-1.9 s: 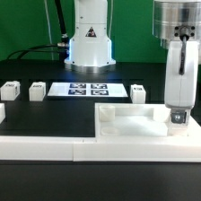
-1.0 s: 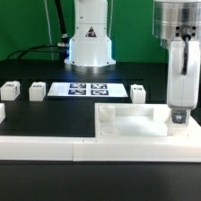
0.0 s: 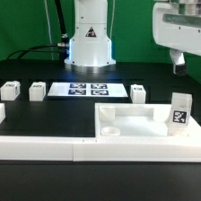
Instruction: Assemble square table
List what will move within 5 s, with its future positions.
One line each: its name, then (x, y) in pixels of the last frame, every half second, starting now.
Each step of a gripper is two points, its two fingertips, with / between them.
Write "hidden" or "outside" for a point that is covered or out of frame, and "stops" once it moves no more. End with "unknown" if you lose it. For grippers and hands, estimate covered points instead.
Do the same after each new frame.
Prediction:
gripper: (184, 75)/outside (159, 79)/(190, 85) (154, 81)/(188, 84) (142, 82)/(174, 81) (133, 82)/(162, 79) (128, 84)/(155, 86) (123, 86)/(150, 89) (126, 91)/(153, 95) (125, 92)/(151, 96) (129, 93)/(155, 94) (127, 93)/(154, 94)

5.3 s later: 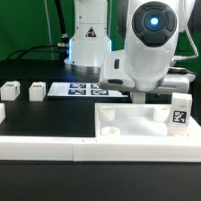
white table leg with tags: (138, 94) (138, 94) (138, 92) (131, 81) (118, 63) (104, 50) (102, 59) (104, 77) (106, 94) (109, 103) (112, 110)
gripper: (128, 94)/(154, 96) (134, 94)/(147, 95) (134, 94)/(146, 95) (119, 71)/(132, 71) (114, 65)/(128, 65) (94, 41)/(111, 40) (99, 52)/(116, 52) (101, 64)/(119, 64) (96, 76)/(115, 76) (103, 88)/(121, 89) (106, 99)/(123, 100)

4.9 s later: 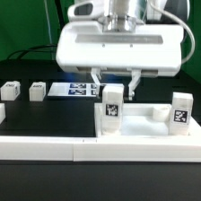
gripper: (106, 98)/(124, 99) (105, 99)/(123, 100) (96, 99)/(132, 102) (94, 99)/(134, 102) (92, 92)/(132, 93) (96, 98)/(136, 98) (93, 106)/(133, 107) (105, 105)/(120, 108) (107, 105)/(109, 109) (111, 104)/(130, 110) (103, 106)/(137, 109)

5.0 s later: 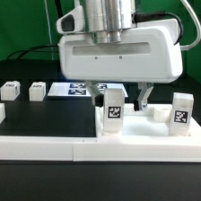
gripper: (103, 106)/(137, 109) (94, 110)/(134, 108) (101, 110)/(125, 110) (109, 108)/(124, 112) (114, 109)/(116, 115) (97, 107)/(124, 114) (93, 106)/(133, 106) (100, 105)/(126, 104) (104, 104)/(120, 106) (109, 102)/(112, 109) (100, 101)/(123, 111)

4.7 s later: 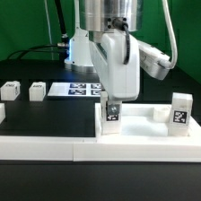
gripper: (108, 102)/(112, 109) (95, 101)/(126, 109) (91, 104)/(131, 106) (98, 106)/(123, 105) (102, 106)/(120, 108) (103, 106)/(116, 110) (104, 105)/(112, 110) (114, 105)/(109, 110) (115, 103)/(122, 114) (106, 104)/(130, 113) (95, 107)/(134, 111)

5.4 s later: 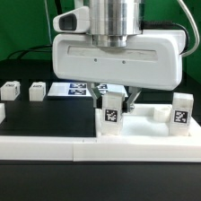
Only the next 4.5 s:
gripper: (104, 108)/(124, 111) (109, 107)/(120, 112) (114, 107)/(114, 113) (117, 107)/(111, 113) (119, 104)/(109, 115) (120, 103)/(107, 116) (120, 103)/(108, 116) (125, 79)/(139, 86) (109, 77)/(139, 80) (75, 86)/(109, 89)

